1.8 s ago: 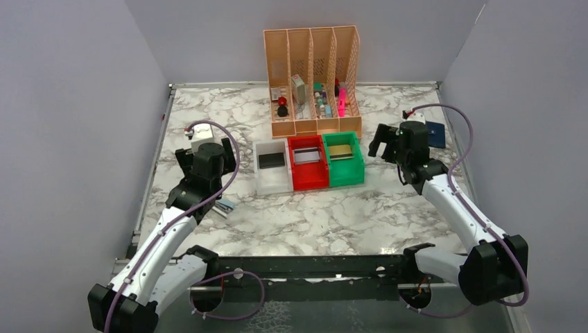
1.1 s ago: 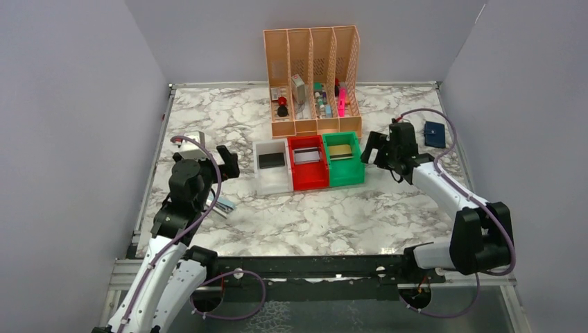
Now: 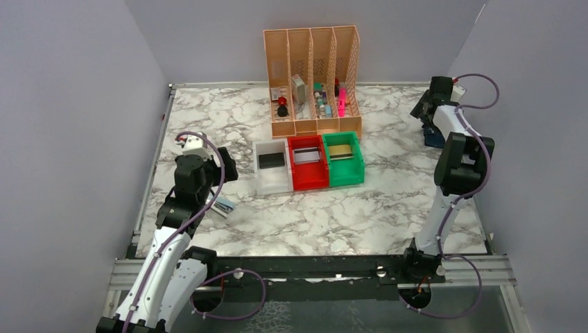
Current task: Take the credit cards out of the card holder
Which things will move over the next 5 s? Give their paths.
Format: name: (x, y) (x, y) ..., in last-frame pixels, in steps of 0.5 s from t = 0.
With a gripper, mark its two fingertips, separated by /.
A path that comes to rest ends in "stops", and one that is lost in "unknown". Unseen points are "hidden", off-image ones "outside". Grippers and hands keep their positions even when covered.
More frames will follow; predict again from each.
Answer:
navy blue card holder: (435, 134) (435, 134) (428, 138) (412, 163) (403, 176) (396, 185) (389, 195) (389, 195) (373, 197) (354, 206) (345, 216)
robot's left gripper: (206, 165)/(232, 160) (205, 165)/(231, 160) (205, 166)/(232, 160) (204, 166)/(230, 161) (204, 166)/(230, 160) (206, 166)/(232, 161) (212, 166)/(236, 161) (217, 166)/(240, 161) (221, 165)/(244, 161) stops
robot's right gripper: (419, 118)/(439, 131) (423, 117)/(441, 129) (417, 124)/(432, 135) (406, 147)/(423, 158) (404, 152)/(420, 162) (392, 173)/(409, 181) (373, 185)/(389, 193) (385, 183)/(403, 194) (369, 197)/(382, 204) (349, 207)/(362, 213) (343, 219)/(356, 222)

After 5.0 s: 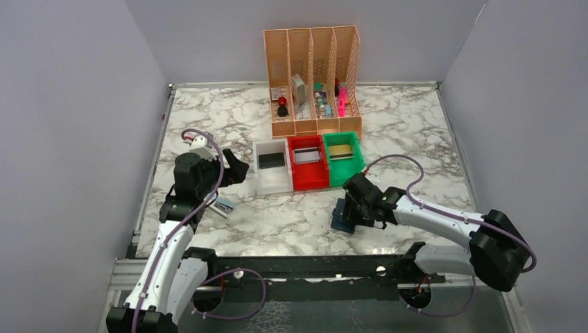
navy blue card holder: (345, 216) (334, 220) (332, 221) (332, 221) (334, 221) (331, 223) (324, 226) (321, 229) stops
robot's left gripper: (226, 166)/(247, 164) (238, 170)/(255, 169) (277, 186)/(293, 192) (305, 209)/(322, 217) (326, 213)/(338, 219) (329, 214)/(331, 215) (322, 217)/(322, 217) (317, 218)/(317, 218) (303, 217)/(319, 223) (304, 221)/(319, 228) (306, 224)/(310, 225)
robot's right gripper: (343, 219)/(356, 222) (332, 225)/(346, 225) (331, 195)/(355, 199) (345, 213)/(361, 219) (342, 212)/(356, 217) (338, 212)/(351, 217) (329, 213)/(342, 216) (329, 217)/(332, 217) (330, 219)/(336, 219) stops

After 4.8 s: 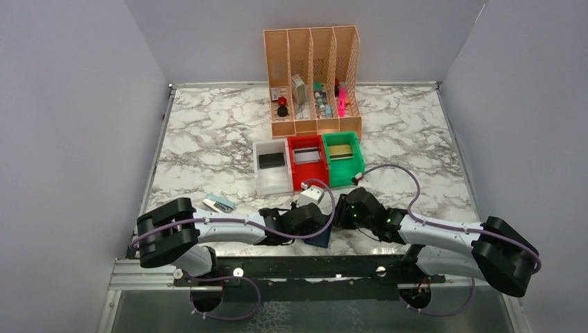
robot's left gripper: (306, 224)/(312, 226) (304, 223)/(307, 225) (301, 224)/(304, 225) (298, 224)/(301, 224) (300, 223)/(302, 223) (305, 220)/(307, 221) (309, 218)/(312, 219) (306, 220)/(308, 220) (293, 224)/(294, 224) (281, 228)/(282, 228) (284, 228)/(286, 228)
robot's right gripper: (329, 217)/(336, 218) (332, 219)/(339, 219) (326, 222)/(335, 222) (318, 225)/(327, 225) (318, 224)/(328, 224) (317, 223)/(329, 222) (312, 223)/(326, 222) (317, 222)/(324, 221) (319, 226)/(326, 226) (325, 221)/(327, 221) (335, 220)/(338, 221)

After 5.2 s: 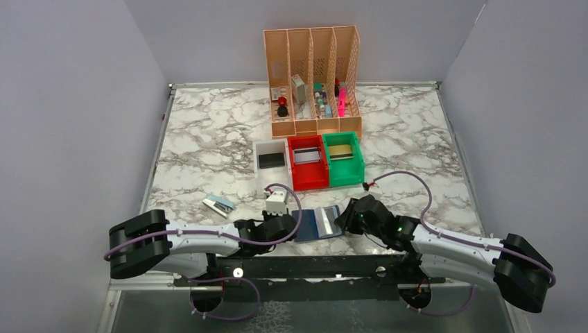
robot's left gripper: (288, 225)/(290, 225) (289, 225)/(291, 225) (289, 225)/(290, 225) (289, 225)/(291, 225) (289, 225)/(291, 226) (288, 226)/(290, 227) (287, 227)/(289, 227) (281, 226)/(288, 228) (292, 221)/(302, 223) (298, 227)/(304, 228) (302, 226)/(307, 227)
robot's right gripper: (336, 220)/(342, 221) (329, 221)/(338, 220) (323, 224)/(331, 223) (322, 221)/(331, 220) (317, 225)/(326, 224) (306, 233)/(315, 231) (295, 235)/(304, 232) (303, 230)/(305, 230) (303, 229)/(304, 228) (306, 228)/(308, 228) (321, 219)/(325, 219)

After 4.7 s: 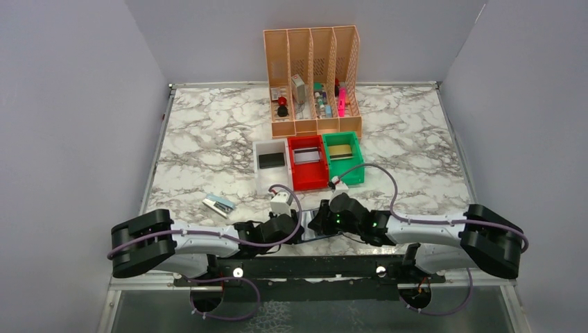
robot's left gripper: (299, 228)/(303, 228) (305, 225)/(309, 226) (306, 224)/(308, 224) (301, 225)/(302, 226) (296, 222)/(303, 224) (313, 212)/(323, 215) (301, 223)/(309, 225) stops
robot's right gripper: (309, 225)/(311, 224) (329, 219)/(334, 219) (330, 217)/(336, 217) (333, 218)/(340, 218) (332, 219)/(336, 219) (326, 222)/(330, 221) (324, 224)/(329, 224) (322, 220)/(328, 220) stops

